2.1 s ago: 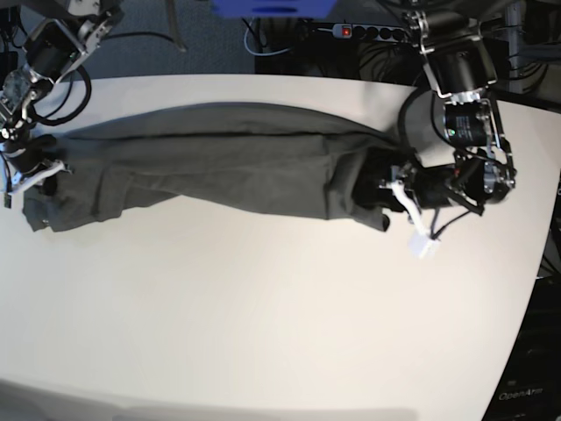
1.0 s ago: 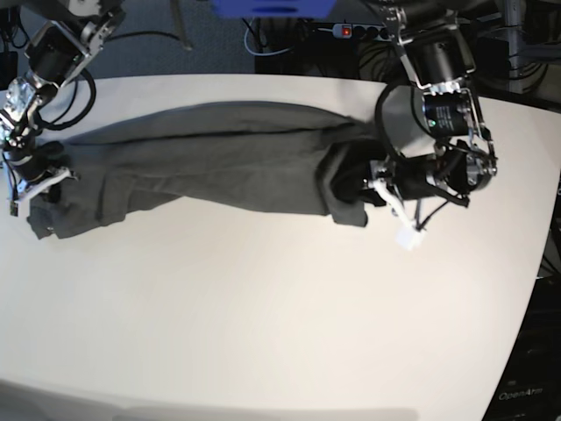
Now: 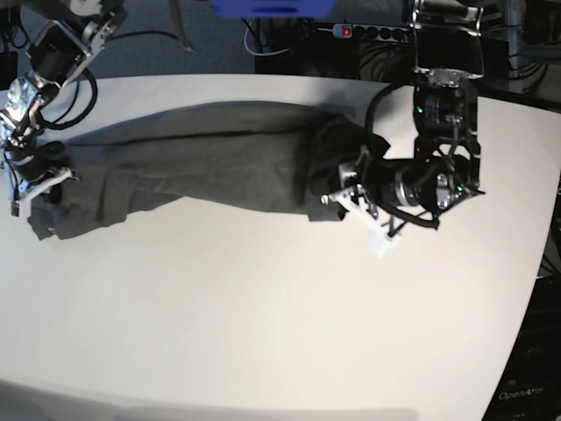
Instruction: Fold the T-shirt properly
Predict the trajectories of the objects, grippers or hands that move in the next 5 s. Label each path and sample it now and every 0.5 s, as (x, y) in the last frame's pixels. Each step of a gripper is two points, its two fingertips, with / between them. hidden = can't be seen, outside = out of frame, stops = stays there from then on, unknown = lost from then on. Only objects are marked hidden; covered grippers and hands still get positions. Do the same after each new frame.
dark grey T-shirt: (195, 164) (174, 164) (169, 165) (165, 165) stops
robot's left gripper: (319, 190)/(316, 191) (257, 179)/(253, 180) (242, 169)/(239, 170) (217, 180)/(214, 181) (205, 188)/(202, 190) (210, 186)/(207, 188) (186, 188)/(182, 190) (192, 185)/(189, 186) (189, 197)/(160, 209) (241, 186)/(214, 199) (280, 177)/(253, 191)

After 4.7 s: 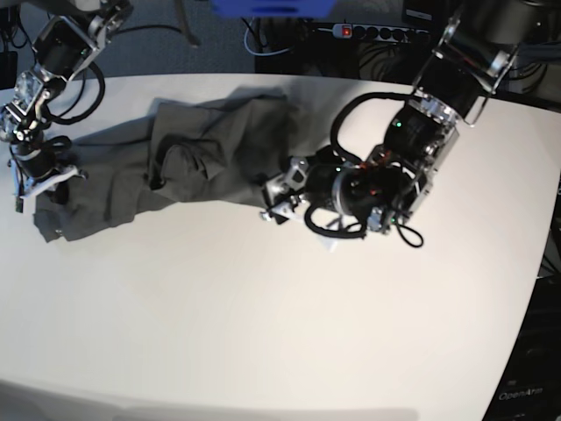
dark grey T-shirt: (162, 165) (166, 166) (167, 165) (169, 164) (171, 164) (176, 165) (177, 165) (175, 170) (179, 181) (183, 194) (179, 197)
robot's left gripper: (284, 181)/(258, 194) (252, 176)/(226, 191) (229, 170)/(223, 172) (160, 184)/(155, 187) (249, 158)/(244, 161) (290, 156)/(285, 159) (276, 155)/(271, 157) (273, 161)/(268, 162) (284, 200)/(280, 201) (287, 203)/(283, 205) (293, 205)/(289, 206)
robot's right gripper: (69, 191)/(69, 191) (75, 193)/(75, 193) (77, 195)/(76, 194) (78, 195)/(77, 195) (79, 196)/(78, 196) (83, 200)/(83, 200) (87, 201)/(87, 201) (89, 204)/(89, 204) (86, 203)/(86, 203) (74, 198)/(74, 198) (65, 197)/(65, 197)

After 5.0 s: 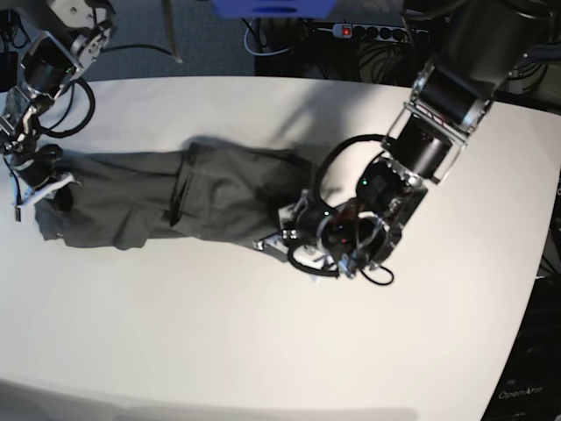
dark grey T-shirt: (179, 197) (181, 200) (181, 200) (181, 200) (181, 200) (181, 200) (175, 199) (167, 196) stops
robot's left gripper: (293, 205)/(289, 206) (334, 231)/(330, 233) (319, 230)/(315, 233) (342, 227)/(338, 229) (329, 218)/(324, 220) (330, 216)/(328, 217) (330, 216)/(328, 217) (328, 214)/(326, 214) (324, 214)/(322, 215) (308, 211)/(306, 212) (308, 211)/(306, 211)
robot's right gripper: (65, 197)/(65, 197) (66, 200)/(65, 199) (66, 200)/(66, 200) (66, 201)/(66, 200) (66, 201)/(66, 201) (66, 201)/(65, 201) (58, 199)/(58, 199) (55, 194)/(44, 192) (42, 198)/(31, 197) (25, 208)/(4, 206) (14, 220)/outside

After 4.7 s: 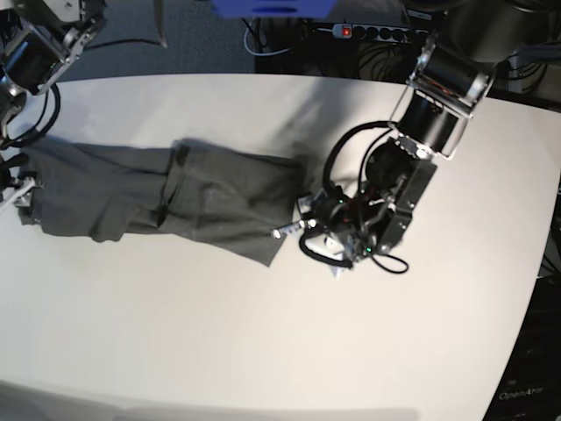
robot's right gripper: (26, 215)/outside (17, 213)/outside (11, 191)/outside (19, 197)/outside (28, 200)/(3, 192) (32, 195)/(8, 185) (41, 192)/(19, 180) (46, 195)/(27, 185) (39, 185)/(36, 184) (30, 186)/(27, 186) (53, 180)/(50, 180)

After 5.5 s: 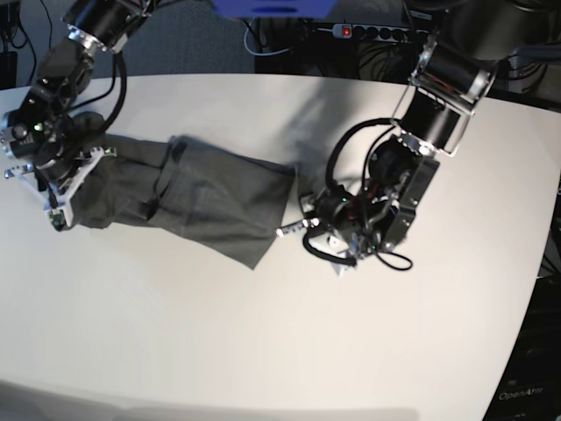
dark grey T-shirt: (178, 192) (188, 196) (196, 199) (202, 201) (209, 203) (216, 208) (221, 215) (220, 212) (224, 210) (224, 208) (230, 209)
robot's left gripper: (311, 208)/(309, 209) (310, 208)/(308, 208) (310, 208)/(308, 208) (309, 208)/(307, 208) (308, 207)/(306, 208) (310, 208)/(308, 208) (318, 208)/(316, 208) (318, 208)/(316, 209) (318, 208)/(316, 209) (318, 209)/(316, 210) (326, 203)/(324, 204)
robot's right gripper: (79, 185)/(75, 185) (105, 194)/(102, 195) (141, 221)/(137, 223) (147, 225)/(143, 226) (179, 226)/(176, 228) (218, 239)/(214, 241) (220, 266)/(217, 269) (214, 248)/(210, 251) (243, 241)/(240, 243) (265, 207)/(262, 209) (282, 215)/(279, 218)

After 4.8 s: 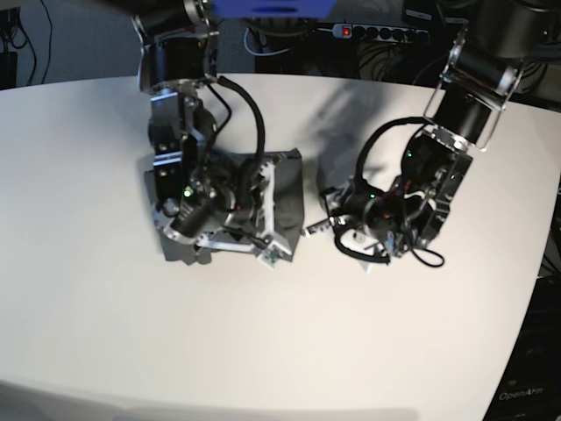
dark grey T-shirt: (225, 207) (238, 212) (243, 210) (249, 207) (250, 207) (252, 206) (254, 206) (252, 205) (252, 204) (252, 213) (245, 225)
robot's left gripper: (328, 209)/(326, 209) (334, 199)/(332, 199) (342, 195)/(340, 195) (360, 198)/(358, 198) (411, 193)/(410, 194) (376, 174)/(374, 174) (343, 174)/(341, 175) (318, 221)/(317, 222) (290, 195)/(288, 195) (298, 196)/(296, 196) (296, 240)/(294, 240)
robot's right gripper: (270, 204)/(267, 206) (294, 228)/(291, 231) (313, 213)/(299, 227) (333, 212)/(301, 245) (320, 229)/(312, 237) (254, 232)/(253, 233) (236, 230)/(236, 231) (233, 220)/(233, 220) (233, 220)/(233, 220) (228, 221)/(228, 222) (217, 213)/(216, 213)

